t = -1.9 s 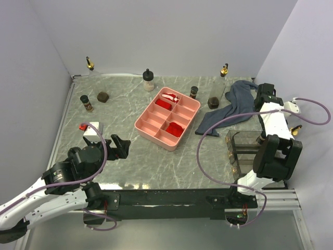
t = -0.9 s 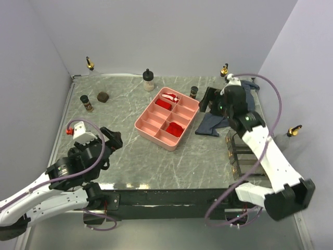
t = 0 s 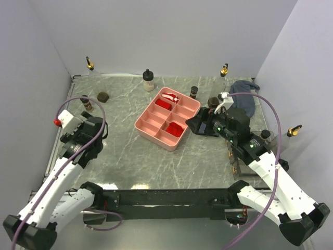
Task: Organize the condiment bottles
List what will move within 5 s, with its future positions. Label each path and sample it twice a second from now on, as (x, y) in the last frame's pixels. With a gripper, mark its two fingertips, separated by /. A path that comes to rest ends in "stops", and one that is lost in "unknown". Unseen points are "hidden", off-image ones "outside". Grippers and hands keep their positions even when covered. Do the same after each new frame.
white shaker jar with black lid: hidden (82, 159) (82, 159) (83, 158) hidden hidden hidden hidden (182, 172) stops
robot's left gripper: (78, 137)/(92, 121) (70, 159)/(76, 140) (70, 162)/(72, 143) (73, 160)/(74, 148) (91, 148)/(99, 138) (141, 151)/(153, 153) (173, 164)/(183, 172) (177, 162)/(190, 176) (160, 143)/(176, 152) (116, 136)/(135, 136) (112, 139)/(131, 139)
robot's right gripper: (186, 121)/(201, 120) (186, 122)/(201, 121) (185, 123)/(199, 122) (184, 124)/(199, 123) (183, 125)/(198, 124) (190, 126)/(206, 126) (196, 132)/(212, 132) (196, 134)/(212, 135) (188, 142)/(202, 142) (174, 165)/(189, 160) (176, 169)/(188, 165)

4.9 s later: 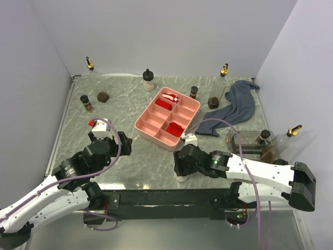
white shaker jar with black lid: (182, 172) (190, 166) (212, 146) (240, 147) (255, 159) (259, 164) (258, 166) (258, 168) (258, 168) (258, 168) hidden
robot's right gripper: (176, 169)/(188, 166) (184, 160)/(197, 162) (211, 132)/(221, 142) (247, 136)/(253, 148) (261, 149)/(266, 162) (267, 153)/(270, 167) (265, 157)/(268, 170) (263, 158)/(265, 171) (266, 153)/(269, 171) (256, 136)/(264, 154) (204, 132)/(219, 137)

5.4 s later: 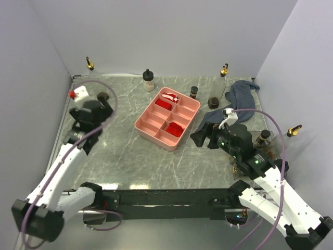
brown spice jar with black cap: hidden (86, 103) (86, 103) (86, 103) (86, 105) (115, 105) hidden hidden hidden hidden (172, 157)
robot's left gripper: (89, 115)/(107, 106) (77, 105)/(90, 96) (77, 98)/(89, 91) (79, 101)/(85, 97) (79, 102)/(85, 98) (106, 100)/(113, 99) (146, 130)/(154, 132) (165, 146)/(172, 149) (168, 149)/(175, 153) (162, 151)/(178, 159) (139, 130)/(157, 133)
robot's right gripper: (191, 135)/(206, 135) (195, 136)/(209, 133) (193, 136)/(207, 133) (192, 136)/(206, 133) (192, 136)/(206, 133) (194, 139)/(209, 136) (197, 139)/(211, 137) (198, 140)/(213, 139) (198, 141)/(212, 140) (196, 142)/(210, 142) (184, 149)/(195, 148)

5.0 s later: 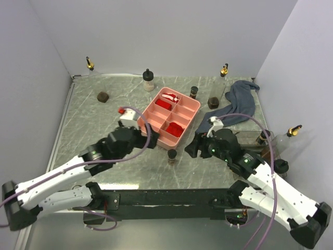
brown spice jar with black cap: (172, 157) (172, 157) (173, 157) (174, 157) hidden hidden hidden (253, 127) hidden (254, 135) (253, 136)
robot's left gripper: (142, 131)/(159, 134) (125, 135)/(143, 139) (119, 138)/(136, 141) stops
robot's right gripper: (185, 149)/(197, 147) (169, 154)/(181, 150) (167, 157)/(178, 152) (171, 156)/(179, 153) (194, 145)/(203, 146) (236, 115)/(242, 121) (250, 119)/(255, 126) (254, 120)/(259, 126) (255, 123)/(260, 129) (255, 128)/(259, 134) (253, 129)/(258, 135)

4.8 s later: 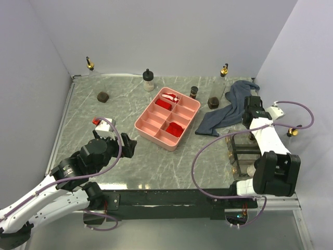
robot's left gripper: (117, 138)/(136, 141) (118, 138)/(136, 141) (117, 138)/(135, 141) (114, 137)/(133, 137) (129, 121)/(149, 124) (122, 130)/(141, 135) (124, 134)/(142, 141) stops
robot's right gripper: (254, 128)/(259, 134) (252, 128)/(258, 136) (253, 126)/(260, 136) (232, 114)/(246, 124) (204, 103)/(221, 108) (190, 92)/(203, 94) (188, 87)/(199, 88) (187, 86)/(198, 87) (189, 87)/(199, 89) stops

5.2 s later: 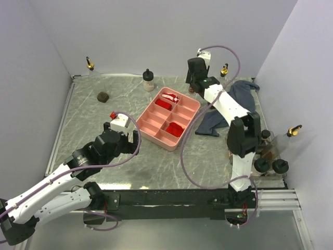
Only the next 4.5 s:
reddish spice jar with black cap: (192, 87) (196, 107) (216, 121) hidden hidden hidden hidden hidden (239, 135) (239, 135)
robot's right gripper: (191, 78)/(199, 79) (196, 100)/(204, 101) (227, 112)/(235, 116) (243, 124)/(250, 129) (243, 127)/(250, 132) (241, 127)/(247, 132) (240, 127)/(249, 135) (238, 123)/(252, 134) (220, 107)/(236, 113) (214, 82)/(228, 84)

